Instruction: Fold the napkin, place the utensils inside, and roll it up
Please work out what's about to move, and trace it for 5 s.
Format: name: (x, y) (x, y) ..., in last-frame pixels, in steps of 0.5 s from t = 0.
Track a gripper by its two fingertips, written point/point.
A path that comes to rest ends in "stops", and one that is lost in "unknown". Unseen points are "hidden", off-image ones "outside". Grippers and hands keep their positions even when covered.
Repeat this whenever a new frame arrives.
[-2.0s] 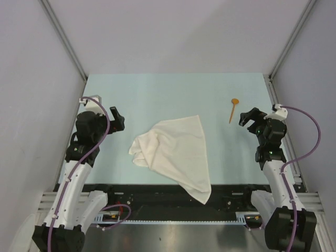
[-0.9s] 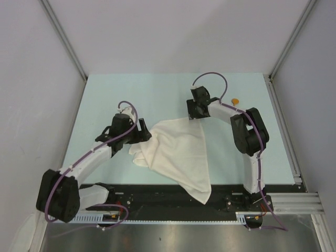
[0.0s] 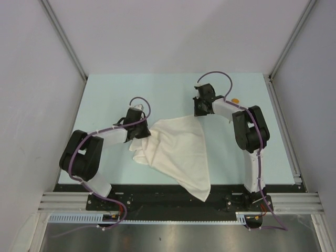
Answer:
white cloth napkin: (177, 151) (176, 113) (157, 125) (155, 130) (154, 132) (154, 132) (154, 132) (154, 130) (155, 119) (160, 101) (160, 115)
robot's left gripper: (150, 134)/(150, 134) (127, 94)/(127, 94) (107, 121)/(109, 120) (121, 112)/(132, 107) (141, 107)/(148, 106) (140, 108)/(147, 107) (140, 106)/(146, 106) (144, 106)/(144, 106) (121, 72)/(121, 72) (62, 75)/(62, 75) (83, 69)/(83, 69)
robot's right gripper: (196, 115)/(196, 115) (210, 83)/(210, 83) (214, 104)/(214, 104) (218, 134)/(218, 134) (211, 136)/(211, 136) (209, 137)/(209, 137) (209, 138)/(209, 138) (209, 137)/(209, 137) (218, 97)/(218, 97) (238, 73)/(238, 73) (231, 52)/(231, 52)

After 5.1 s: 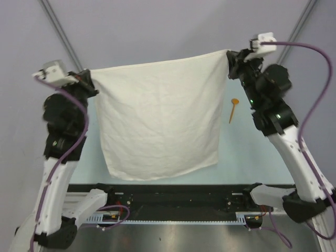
white cloth napkin: (160, 117) (166, 132) (166, 134) (166, 134) (166, 134) (166, 134) (166, 134) (166, 134) (171, 137) (165, 133) (158, 128)
robot's left gripper: (87, 69)/(87, 69) (113, 74)/(126, 72) (116, 79)/(132, 76) (191, 137)/(199, 143) (219, 163)/(222, 169) (214, 162)/(218, 166) (215, 164)/(219, 168) (218, 164)/(219, 165) (224, 168)/(224, 168) (190, 123)/(190, 123) (141, 98)/(141, 98)
robot's right gripper: (229, 51)/(229, 51) (200, 74)/(213, 72) (205, 84)/(220, 84) (243, 112)/(256, 119) (258, 111)/(270, 120) (257, 112)/(268, 120) (257, 112)/(268, 120) (256, 113)/(268, 121) (257, 113)/(268, 121) stops

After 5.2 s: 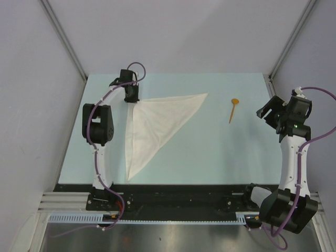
white cloth napkin: (155, 126) (153, 125) (151, 124) (151, 124) (151, 124) (151, 124) (151, 124) (151, 123) (156, 122) (160, 121) (161, 121)
robot's left gripper: (137, 102)/(137, 102) (133, 103)/(133, 103) (129, 102)/(129, 102) (119, 98)/(132, 97) (127, 121)/(140, 118) (134, 142)/(146, 139) (135, 151)/(147, 148) (136, 154)/(147, 151) (137, 159)/(148, 156) (138, 160)/(149, 157) (133, 114)/(144, 111)
robot's right gripper: (258, 112)/(270, 120) (256, 112)/(267, 120) (255, 112)/(267, 120) (246, 112)/(258, 119) (209, 101)/(218, 104) (200, 93)/(205, 95) (198, 90)/(202, 92) (197, 90)/(198, 90) (204, 90)/(204, 90) (216, 89)/(216, 89) (218, 85)/(224, 90)

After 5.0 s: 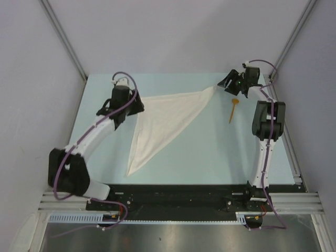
robot's left gripper: (132, 109)/(143, 106) (143, 103)/(147, 103) (139, 100)/(143, 99) (141, 100)/(144, 99) (141, 101)/(144, 101) (142, 101)/(142, 101) (143, 98)/(143, 98) (142, 97)/(142, 97) (142, 95)/(142, 95) (141, 94)/(141, 94) (141, 93)/(141, 93)
robot's right gripper: (219, 84)/(226, 89) (225, 90)/(233, 94) (224, 106)/(233, 109) (225, 109)/(235, 113) (226, 110)/(236, 113) (228, 110)/(238, 114) (228, 110)/(238, 114) (228, 112)/(238, 115) stops

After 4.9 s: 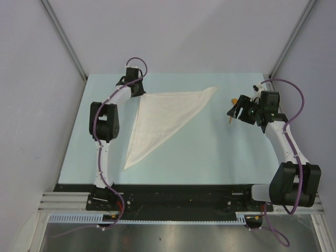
orange spoon: (233, 109) (233, 109) (233, 109) (233, 109) (233, 109) (232, 109) (222, 112) (190, 110) (180, 113) (180, 114) (175, 108)
robot's left gripper: (141, 93)/(141, 93) (141, 88)/(141, 88) (139, 86)/(139, 86) (134, 89)/(145, 86) (126, 84)/(140, 80) (122, 104)/(137, 100) (153, 121)/(165, 121) (178, 125)/(184, 127) (182, 124)/(186, 124) (186, 123)/(186, 123) (182, 122)/(182, 122)
robot's right gripper: (228, 113)/(239, 117) (228, 114)/(239, 117) (228, 115)/(239, 118) (228, 116)/(239, 120) (229, 104)/(237, 107) (234, 103)/(237, 105) (223, 109)/(223, 109) (188, 105)/(188, 105) (179, 109)/(179, 109) (178, 109)/(178, 109) (183, 108)/(182, 111)

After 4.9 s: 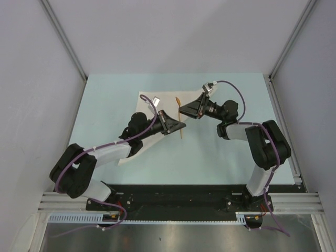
orange spoon: (180, 114) (165, 91) (168, 117) (170, 119) stops
robot's left gripper: (185, 124)/(185, 124) (167, 103)/(167, 103) (163, 124)/(163, 124) (165, 124)/(165, 124) (164, 124)/(165, 124) (162, 121)/(166, 125) (158, 110)/(170, 118) (134, 103)/(149, 106) (130, 104)/(144, 106) (129, 104)/(142, 105) (128, 103)/(141, 104)
robot's right gripper: (180, 108)/(179, 110) (189, 115)/(192, 116) (211, 111)/(217, 113) (212, 113)/(218, 116) (212, 114)/(218, 117) (212, 115)/(218, 117) (216, 101)/(222, 106) (215, 94)/(220, 99) (214, 86)/(218, 91) (214, 88)/(216, 90) (212, 85)/(217, 89)

